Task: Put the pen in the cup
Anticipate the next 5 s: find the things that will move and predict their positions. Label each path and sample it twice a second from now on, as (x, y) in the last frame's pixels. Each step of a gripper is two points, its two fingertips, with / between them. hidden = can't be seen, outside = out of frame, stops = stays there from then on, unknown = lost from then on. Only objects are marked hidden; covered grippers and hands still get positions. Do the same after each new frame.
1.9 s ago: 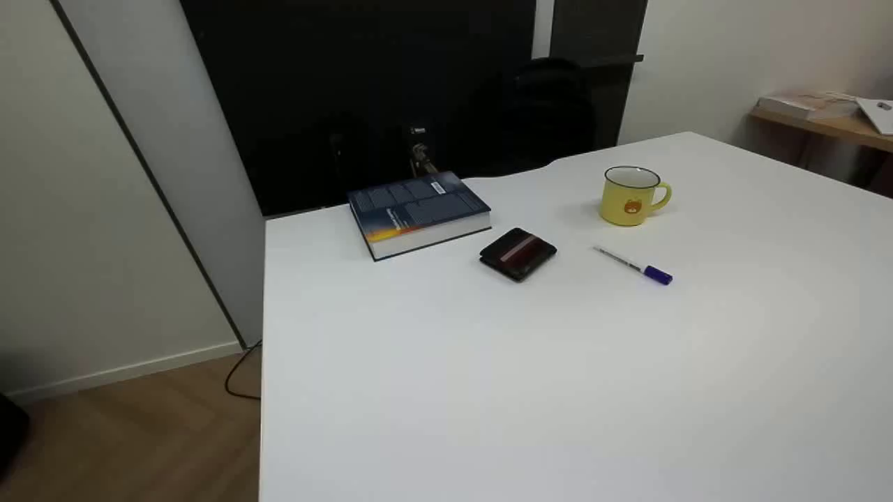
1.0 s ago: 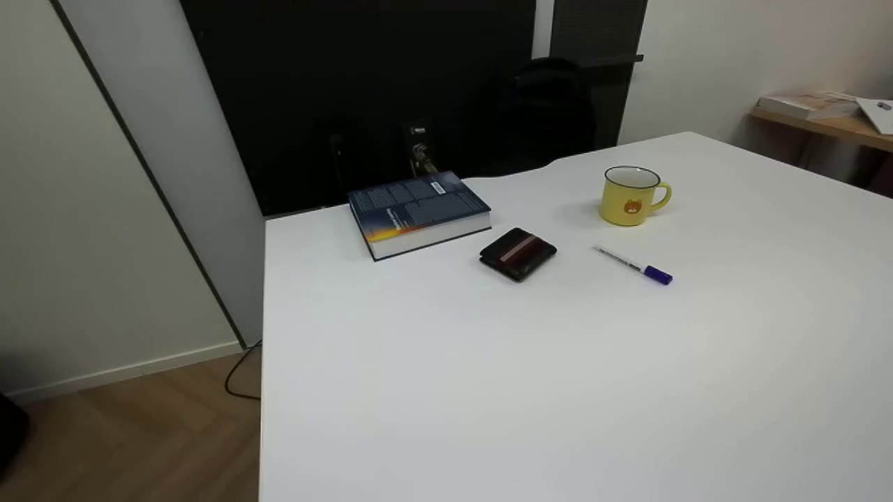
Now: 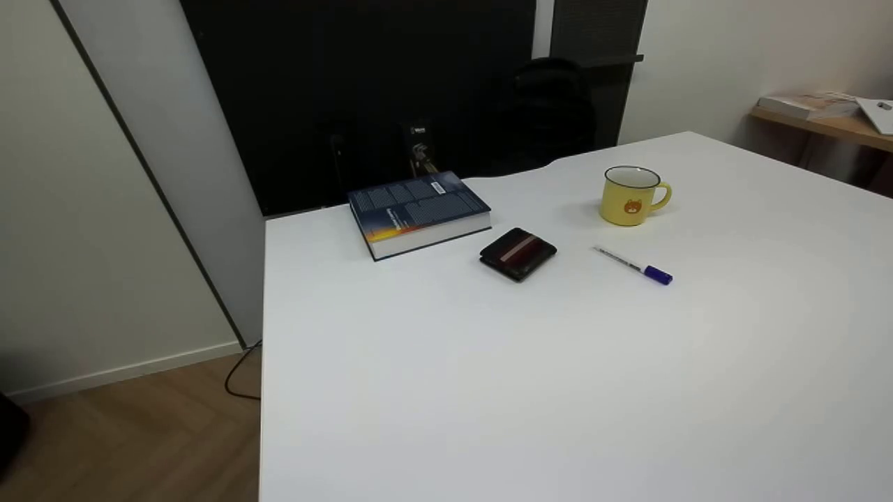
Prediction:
gripper: outside outside outside outside outside outside outside outside outside outside/(704, 1) (711, 46)/(678, 53)

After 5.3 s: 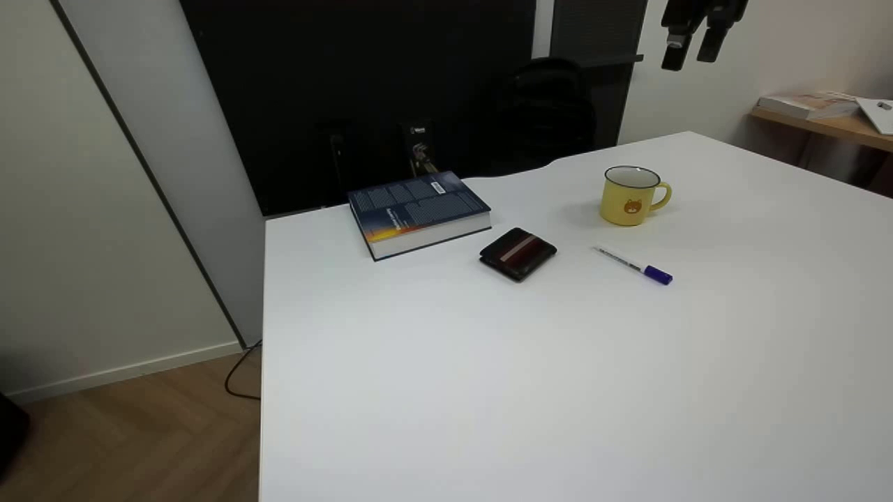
pen with blue cap: (633, 265) (633, 265) (633, 265) (633, 265) (633, 265) (633, 265) (633, 265) (633, 265) (636, 264) (652, 259) (663, 253)
gripper: (702, 61)/(671, 69) (704, 64)/(672, 73) (723, 140)/(698, 157) (715, 205)/(699, 230) (696, 217)/(678, 235) (672, 223)/(649, 233) (651, 230)/(626, 243) (622, 241)/(592, 260) (624, 240)/(594, 261) (628, 242)/(614, 251) (641, 238)/(633, 242)

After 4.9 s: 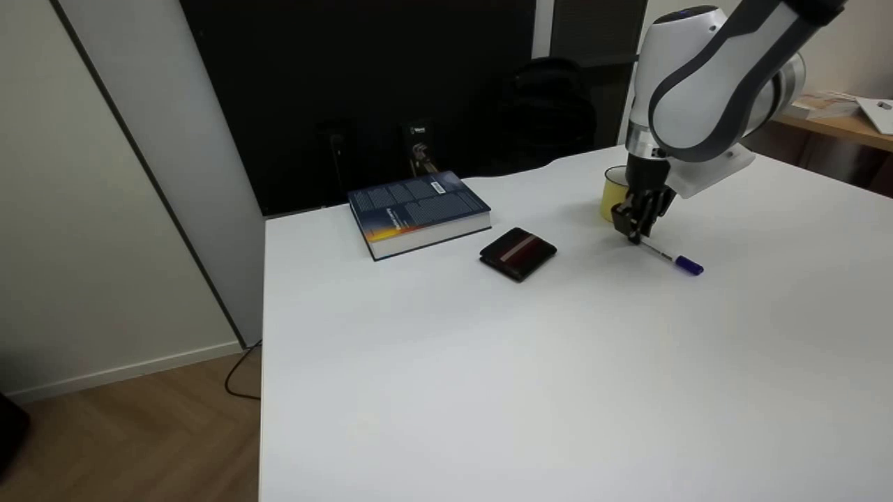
pen with blue cap: (666, 255) (646, 227) (646, 169) (666, 104) (654, 74) (646, 102) (641, 140) (631, 171) (632, 193) (636, 199) (636, 199)
yellow mug: (632, 197) (632, 197) (632, 197) (632, 197) (632, 197) (632, 197) (632, 197) (631, 196) (637, 203) (645, 211) (645, 211)
gripper: (640, 238)/(633, 242) (612, 216)/(605, 219) (604, 151)/(597, 155) (660, 78)/(652, 83) (631, 36)/(621, 41) (632, 77)/(622, 81) (630, 115)/(621, 119) (624, 144)/(613, 148) (637, 175)/(606, 186) (665, 150)/(623, 168) (675, 160)/(639, 176)

